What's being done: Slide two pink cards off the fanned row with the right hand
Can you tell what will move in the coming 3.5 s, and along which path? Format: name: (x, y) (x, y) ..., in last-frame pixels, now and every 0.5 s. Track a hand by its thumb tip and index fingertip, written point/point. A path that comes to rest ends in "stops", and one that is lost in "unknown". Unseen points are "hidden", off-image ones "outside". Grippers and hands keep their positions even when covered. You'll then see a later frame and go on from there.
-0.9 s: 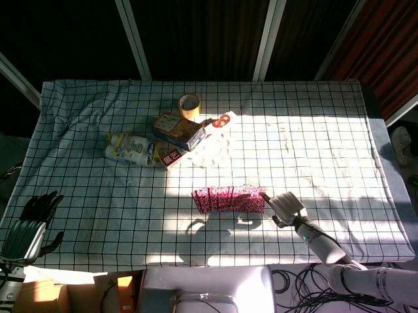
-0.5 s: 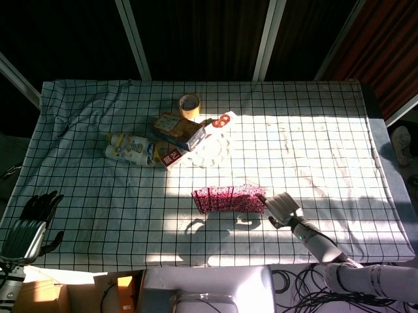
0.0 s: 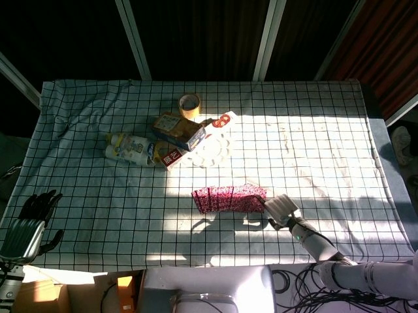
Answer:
pink patterned card: (257, 201) (263, 205) (277, 219) (283, 223) stops
pink patterned card: (255, 199) (255, 199) (255, 199) (255, 199) (256, 199) (266, 193) (290, 186) (292, 186)
right robot hand: (269, 220)/(256, 196) (276, 226)/(264, 203) (289, 238)/(274, 214) (280, 226)/(266, 203) (269, 224)/(256, 202) (277, 219)/(265, 197) (297, 212)/(286, 188) (304, 202)/(294, 175)

